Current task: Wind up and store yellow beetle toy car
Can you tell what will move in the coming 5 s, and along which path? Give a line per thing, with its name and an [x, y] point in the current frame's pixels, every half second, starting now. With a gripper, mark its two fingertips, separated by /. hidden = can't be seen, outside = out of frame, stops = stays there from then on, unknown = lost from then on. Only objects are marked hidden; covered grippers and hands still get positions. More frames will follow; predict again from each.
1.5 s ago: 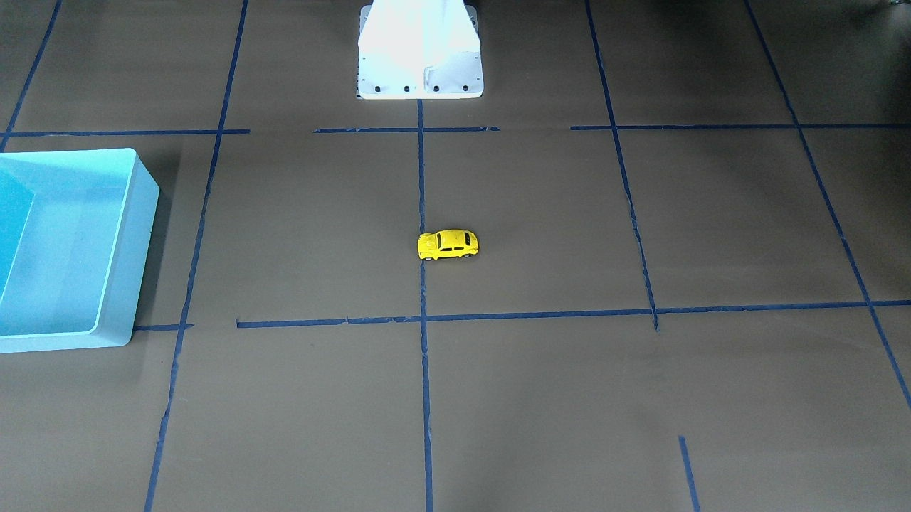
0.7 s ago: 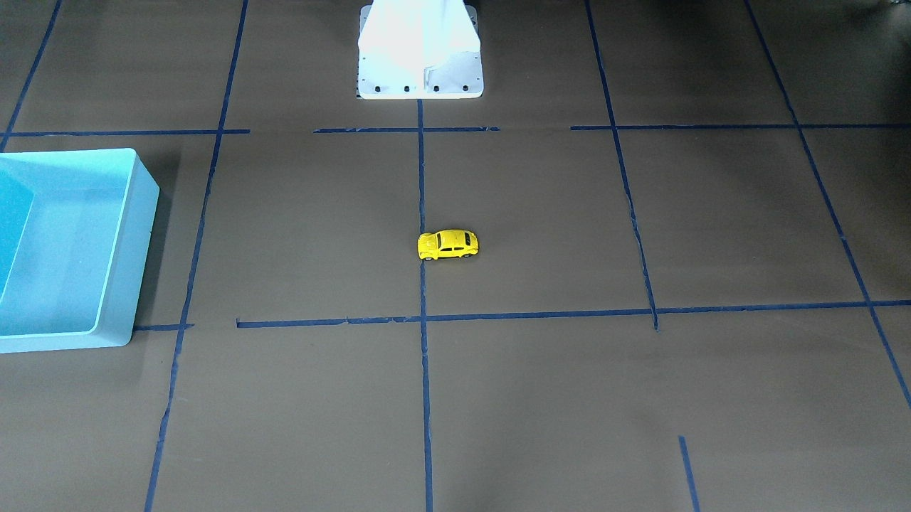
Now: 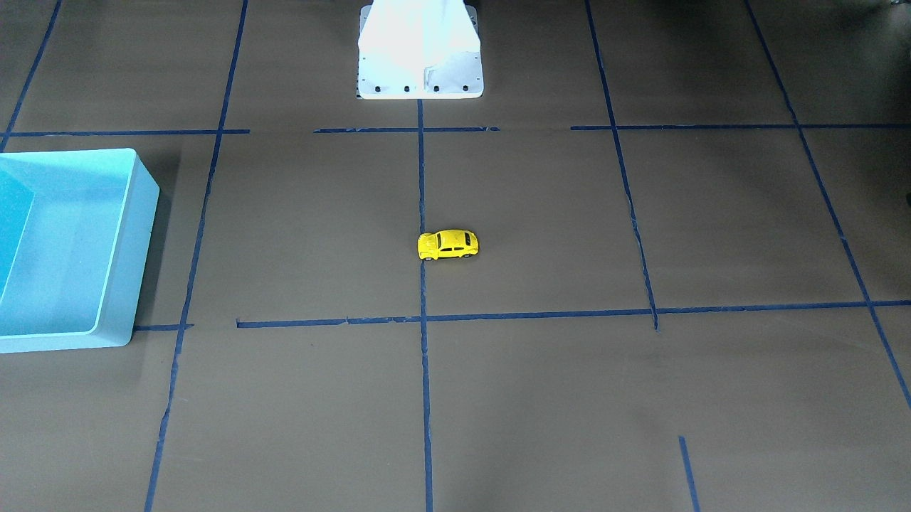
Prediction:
right gripper: outside outside outside [542, 172]/[524, 168] [468, 178]/[454, 174] [437, 198]/[428, 191] [425, 228]/[423, 217] [411, 254]/[411, 241] [419, 263]/[419, 250] [428, 273]/[427, 258] [426, 269]/[425, 254]

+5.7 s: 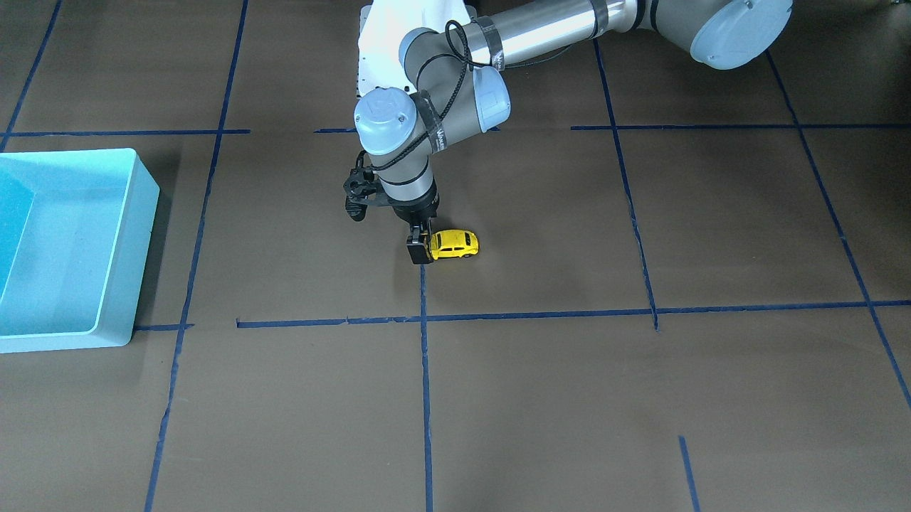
yellow beetle toy car: [448, 245] [442, 242] [435, 240] [420, 242] [409, 247] [416, 249] [420, 250] [422, 249] [432, 249] [446, 250] [460, 250]
right gripper: [421, 263]/[421, 247] [415, 259]/[416, 244] [409, 255]/[410, 240] [399, 256]/[401, 242] [392, 260]/[395, 245] [399, 262]/[401, 248] [403, 263]/[404, 249] [405, 263]/[406, 249] [415, 264]/[416, 249] [430, 265]/[432, 250] [445, 266]/[447, 251]

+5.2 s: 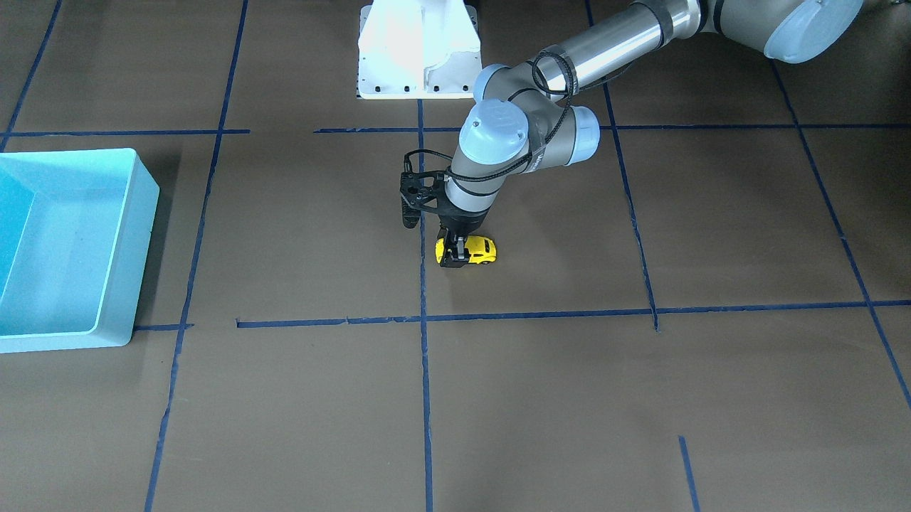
yellow beetle toy car: [465, 250] [479, 249] [445, 251] [313, 258] [213, 264] [182, 266] [171, 267] stops
right gripper: [451, 266]/[453, 252] [465, 266]/[466, 252] [475, 268]/[475, 255] [478, 272]/[474, 264] [485, 279]/[478, 273] [503, 287]/[496, 281] [547, 297]/[537, 291] [606, 309]/[591, 301] [648, 317]/[629, 309] outside outside
left gripper: outside outside outside outside outside outside outside outside [66, 222]/[71, 216] [89, 237]/[100, 230] [112, 252]/[129, 245]

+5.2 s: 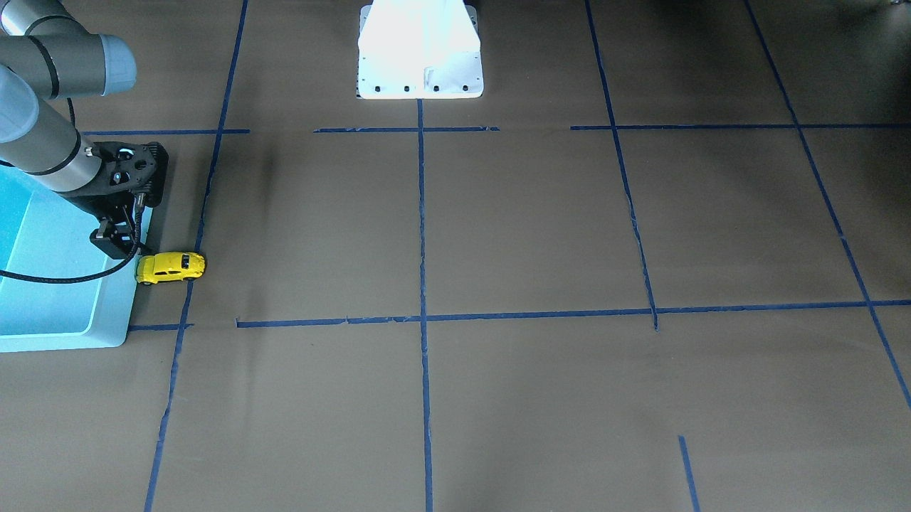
yellow beetle toy car: [171, 267] [171, 267] [171, 267] [171, 267] [171, 267] [171, 267] [167, 253] [162, 238] [115, 226] [42, 216] [37, 225]
left gripper: [121, 257]/[141, 250] [130, 274]/[149, 266] [137, 286]/[153, 277] [137, 291]/[152, 282] [149, 292]/[161, 279] [152, 290]/[162, 277] [143, 273]/[155, 261] [133, 256]/[147, 244] outside outside outside

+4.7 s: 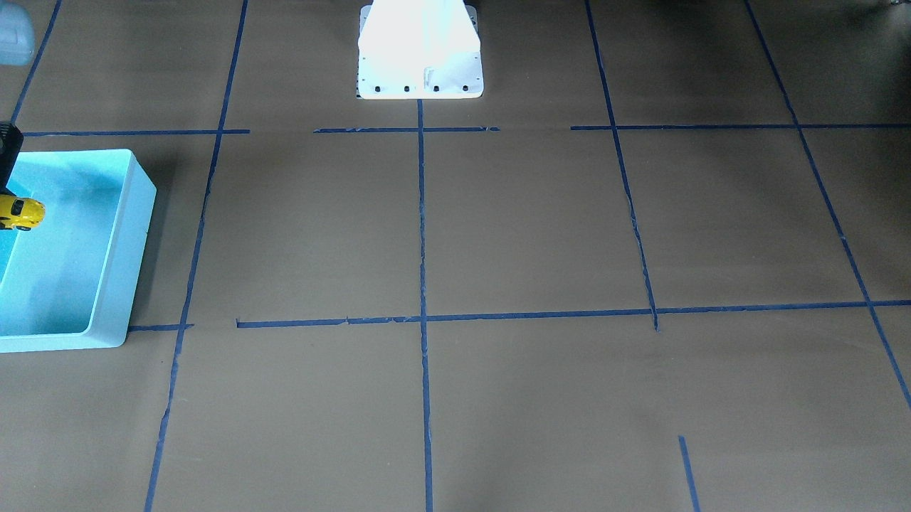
yellow beetle toy car: [13, 212] [52, 233] [71, 240] [80, 240] stops

